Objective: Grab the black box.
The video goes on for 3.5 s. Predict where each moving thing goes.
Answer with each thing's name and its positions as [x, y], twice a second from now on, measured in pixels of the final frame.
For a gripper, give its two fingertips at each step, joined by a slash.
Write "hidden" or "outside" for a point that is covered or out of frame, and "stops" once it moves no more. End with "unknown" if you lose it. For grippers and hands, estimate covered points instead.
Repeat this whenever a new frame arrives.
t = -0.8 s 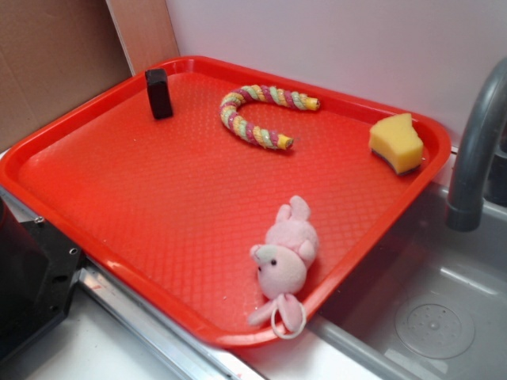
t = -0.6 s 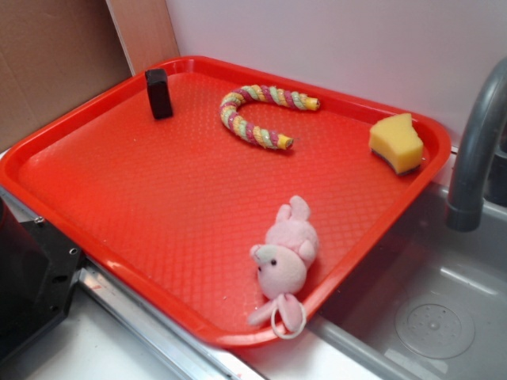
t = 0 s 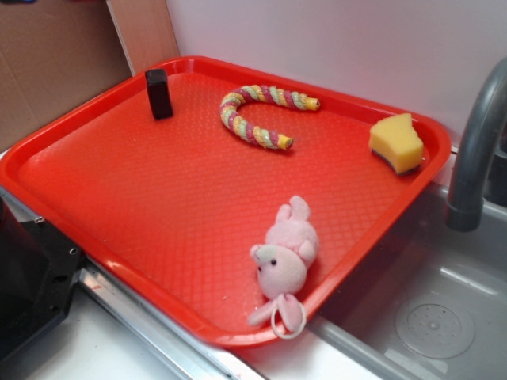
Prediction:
black box: [158, 93] [158, 93] [158, 93] [158, 93] [158, 93] [166, 91] [153, 77] [106, 20]
robot's right gripper: [34, 4]/[91, 2] outside [64, 4]/outside [113, 34]/[170, 24] [133, 82]/[184, 76] [154, 91]/[201, 85] [154, 88]/[187, 85] [106, 16]/[138, 11]

